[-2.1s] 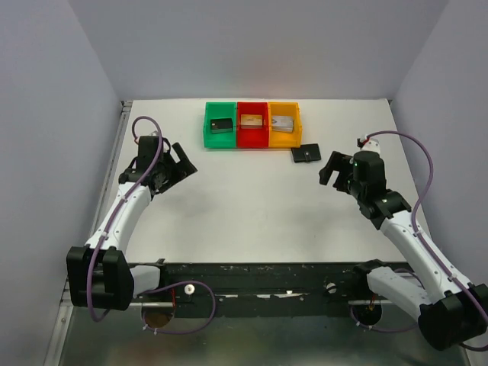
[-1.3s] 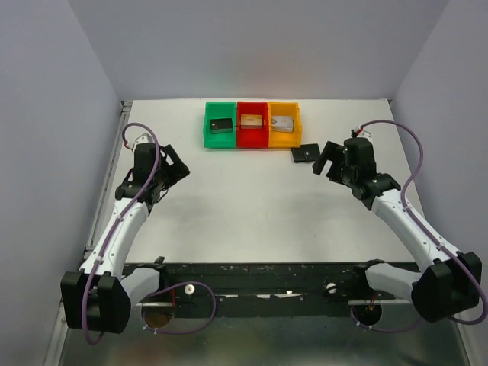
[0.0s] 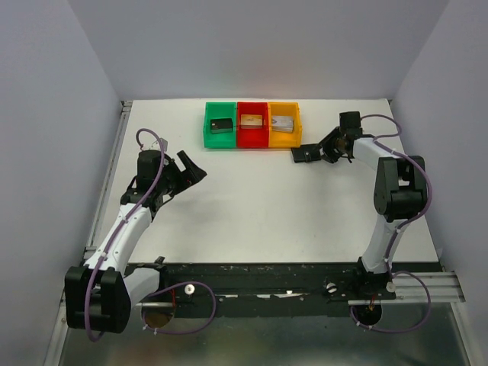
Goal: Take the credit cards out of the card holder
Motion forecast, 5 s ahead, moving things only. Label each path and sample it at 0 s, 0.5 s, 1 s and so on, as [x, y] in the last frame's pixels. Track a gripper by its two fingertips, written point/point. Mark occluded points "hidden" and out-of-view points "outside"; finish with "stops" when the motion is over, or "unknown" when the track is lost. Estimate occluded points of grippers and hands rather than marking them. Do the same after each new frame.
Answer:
robot's left gripper: [188, 184]/[206, 172] [188, 184]/[206, 172] [188, 184]/[206, 172] [188, 184]/[206, 172] [195, 184]/[213, 174] [200, 185]/[218, 176] [205, 187]/[225, 179] stops
robot's right gripper: [315, 148]/[322, 157] [316, 150]/[324, 160] [316, 146]/[325, 155] [319, 137]/[327, 144] [314, 149]/[323, 154] [307, 154]/[317, 157] [307, 157]/[319, 161] [302, 154]/[316, 157] [303, 154]/[315, 156] [302, 158]/[312, 159] [305, 160]/[310, 160]

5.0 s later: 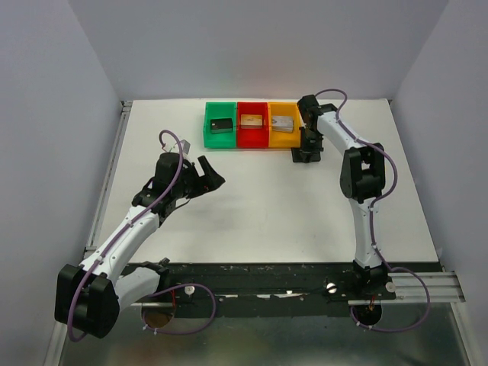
black card holder: [306, 153] [297, 171] [278, 191] [278, 191] [278, 191] [275, 188] [266, 188] stops
robot's left gripper: [205, 187]/[225, 179] [205, 187]/[225, 179] [207, 188]/[227, 181] [220, 183]/[234, 178] [244, 167]/[255, 164] [257, 176]/[267, 174] [247, 197]/[257, 195] [231, 198]/[243, 195] [237, 174]/[248, 171] [242, 179]/[253, 177] [249, 195]/[260, 193]
robot's right gripper: [305, 160]/[310, 160] [298, 175]/[302, 175] [281, 195]/[297, 193] [282, 201]/[293, 203] [283, 198]/[296, 203] [278, 188]/[291, 193] [268, 191]/[281, 194] [264, 199]/[278, 200] [269, 195]/[282, 199] [267, 191]/[279, 196] [270, 188]/[282, 193]

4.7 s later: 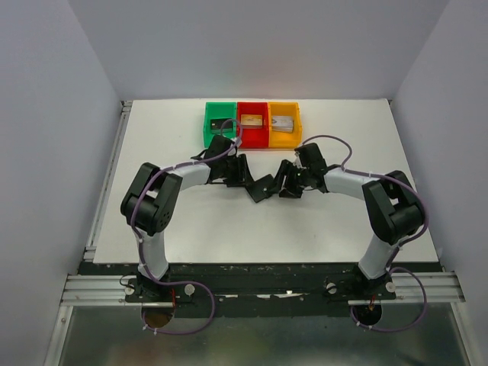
black card holder: [261, 188] [264, 190] [266, 191] [266, 191] [265, 191] [263, 191] [270, 190] [279, 194] [279, 201] [272, 202] [267, 200]
robot's left gripper: [245, 185]/[255, 183] [249, 201]/[259, 200] [242, 195]/[253, 194] [238, 195]/[249, 194] [237, 195]/[248, 194] [237, 196]/[248, 195] [233, 195]/[246, 193] [214, 181]/[234, 174] [242, 175]/[251, 178] [258, 181]/[259, 193] [257, 184]/[259, 196]
robot's right gripper: [269, 189]/[281, 195] [270, 187]/[282, 192] [278, 184]/[290, 189] [274, 180]/[283, 186] [272, 180]/[279, 185] [273, 183]/[275, 185] [275, 184]/[275, 184] [289, 175]/[289, 175] [287, 192]/[287, 192] [279, 192]/[279, 192] [276, 188]/[276, 188]

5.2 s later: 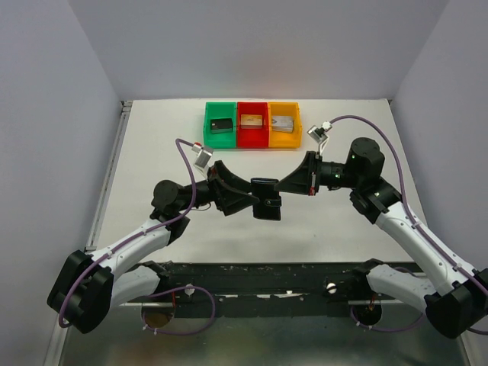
black card holder: [266, 199] [266, 200] [265, 201] [265, 202] [263, 193] [258, 181] [254, 177] [253, 176] [253, 178] stops
robot's left gripper: [258, 186]/[259, 197] [259, 189]/[260, 197] [259, 192]/[260, 197] [259, 192]/[260, 197] [258, 192]/[259, 194] [251, 167]/[254, 167] [248, 167]/[251, 165] [246, 170]/[250, 169] [246, 172]/[250, 171] [245, 174]/[249, 173] [246, 176]/[249, 174]
robot's right gripper: [275, 188]/[275, 188] [274, 188]/[274, 188] [275, 189]/[275, 189] [275, 190]/[275, 190] [276, 187]/[281, 182] [271, 181]/[289, 172] [263, 176]/[283, 167] [256, 176]/[275, 167] [250, 177]/[267, 169] [253, 178]/[266, 172] [256, 177]/[259, 176]

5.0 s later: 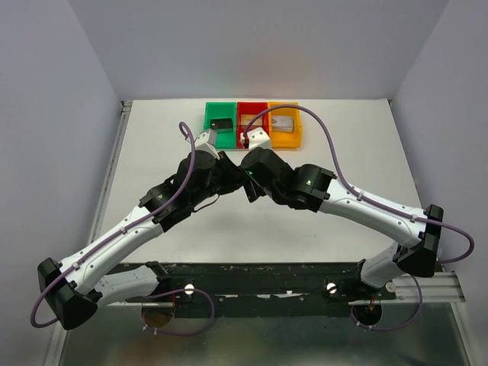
black card holder: [252, 181] [252, 180] [250, 180] [249, 179] [249, 179] [249, 179] [249, 179] [249, 178] [248, 178] [245, 178] [241, 168]
robot's left gripper: [246, 176]/[249, 174] [245, 176]/[249, 174] [243, 176]/[247, 175] [243, 177]/[247, 175] [242, 176]/[246, 175] [242, 177]/[246, 175] [242, 176]/[245, 175] [241, 176]/[245, 175] [240, 176]/[244, 175] [237, 177]/[241, 175] [233, 171]/[236, 171]
robot's right gripper: [256, 177]/[259, 176] [258, 176]/[258, 176] [266, 173]/[266, 173] [260, 176]/[272, 171] [248, 179]/[260, 172] [251, 177]/[260, 173] [254, 175]/[255, 174] [255, 174]/[255, 174] [259, 171]/[259, 171] [271, 168]/[271, 168] [272, 174]/[289, 164]

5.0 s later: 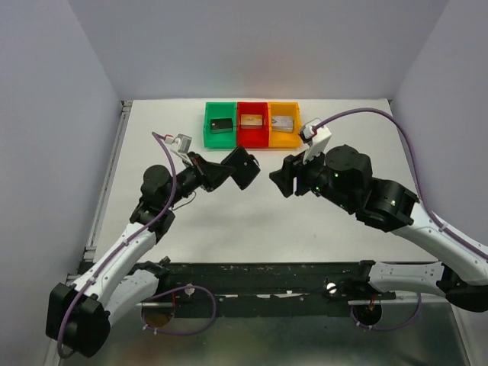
black card holder: [240, 168] [254, 179] [258, 190] [263, 192] [271, 188] [278, 185] [289, 180] [283, 181] [274, 184] [265, 185] [255, 182]
robot's left gripper: [234, 167]/[236, 168] [244, 172]/[243, 173] [247, 186]/[246, 188] [250, 187]/[248, 189] [253, 186]/[251, 188] [239, 158]/[236, 165] [212, 162]/[227, 156] [249, 173]/[261, 173] [255, 182]/[268, 185] [260, 185]/[263, 186] [250, 184]/[250, 184]
robot's right gripper: [270, 174]/[287, 164] [267, 178]/[285, 165] [271, 177]/[287, 166] [266, 187]/[277, 173] [262, 190]/[264, 186] [277, 180]/[277, 180] [292, 174]/[293, 174] [292, 175]/[293, 175] [283, 180]/[283, 180] [279, 181]/[279, 181] [281, 179]/[296, 174]

